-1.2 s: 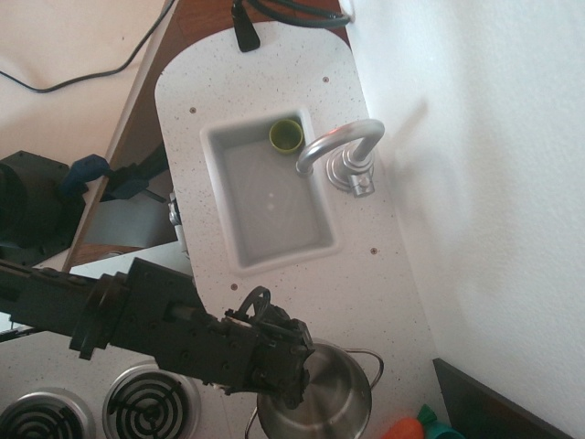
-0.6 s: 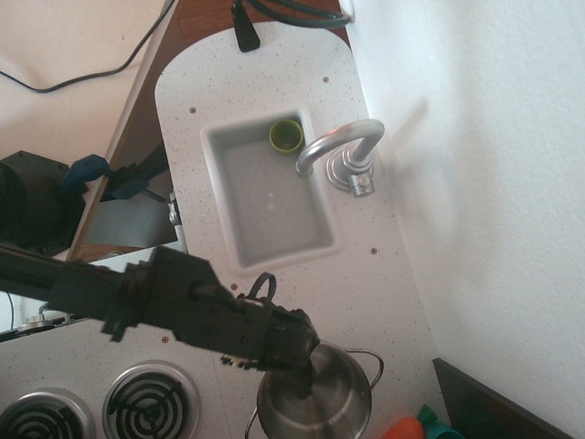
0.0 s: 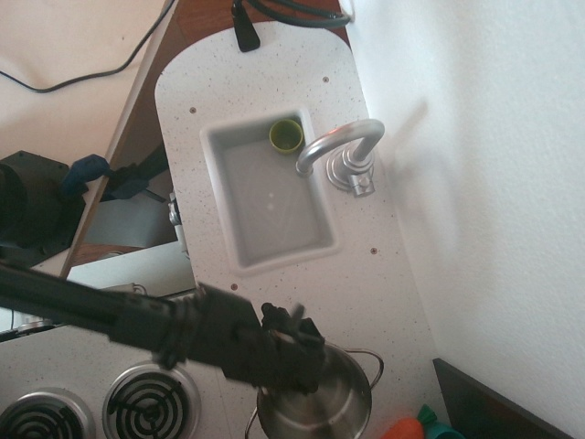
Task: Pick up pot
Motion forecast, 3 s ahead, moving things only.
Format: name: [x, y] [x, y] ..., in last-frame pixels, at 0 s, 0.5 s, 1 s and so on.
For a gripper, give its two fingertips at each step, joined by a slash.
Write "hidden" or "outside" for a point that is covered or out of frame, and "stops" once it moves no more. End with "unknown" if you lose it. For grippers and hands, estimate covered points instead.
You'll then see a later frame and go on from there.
steel pot: [314, 394] [314, 394] [316, 391] [311, 389] [300, 392] [291, 399] [289, 398]
black robot gripper: [303, 388]/[273, 325] [301, 384]/[273, 331] [293, 368]/[280, 344] [283, 359]/[277, 350] [273, 360]/[268, 351] [263, 364]/[259, 354] [261, 362]/[257, 352]

